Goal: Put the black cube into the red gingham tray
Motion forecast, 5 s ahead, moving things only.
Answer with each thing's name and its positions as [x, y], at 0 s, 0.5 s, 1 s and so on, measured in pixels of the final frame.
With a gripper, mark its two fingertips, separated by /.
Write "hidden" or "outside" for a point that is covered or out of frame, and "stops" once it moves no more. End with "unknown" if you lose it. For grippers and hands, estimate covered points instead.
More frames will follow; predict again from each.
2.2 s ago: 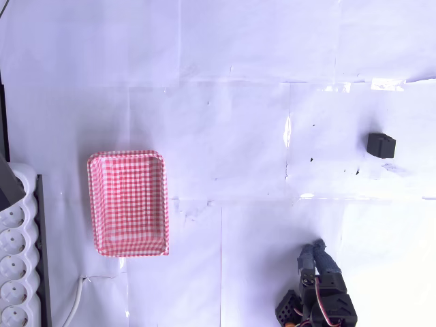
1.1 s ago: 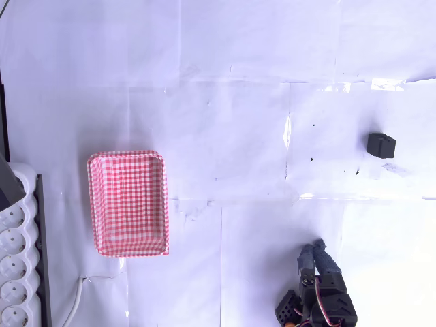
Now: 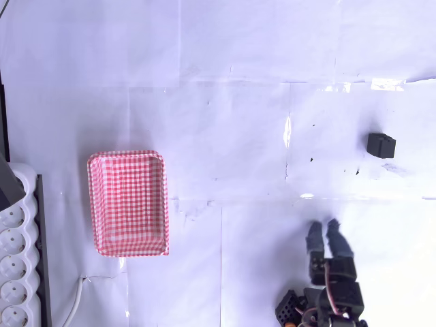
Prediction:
black cube: [381, 145] [381, 145] [381, 145] [381, 145] [381, 145] [381, 145] [381, 145] [379, 144] [378, 142] [374, 149] [244, 207]
black gripper with fabric-covered fingers: [317, 223]/[333, 220] [311, 206]/[353, 207] [318, 184]/[372, 188] [327, 166]/[387, 171] [333, 152]/[397, 155] [339, 139]/[405, 144] [344, 129]/[403, 134] [353, 122]/[399, 128] [365, 121]/[395, 126] [354, 138]/[379, 141] [224, 205]/[251, 195]

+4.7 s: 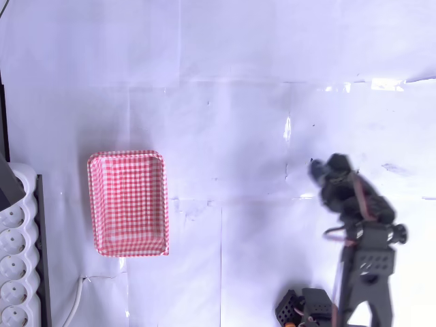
black cube: [337, 167] [183, 234] [120, 224] [125, 204] [128, 188] stops
black gripper with fabric-covered fingers: [315, 162]/[337, 159] [163, 233]/[193, 218] [109, 222]/[126, 202] [111, 212]/[128, 186] [123, 218]/[142, 185] [162, 242]/[182, 217] [247, 234]/[263, 220] [312, 226]/[322, 221] [310, 240]/[320, 236] [310, 245]/[320, 240] [310, 245]/[320, 240]

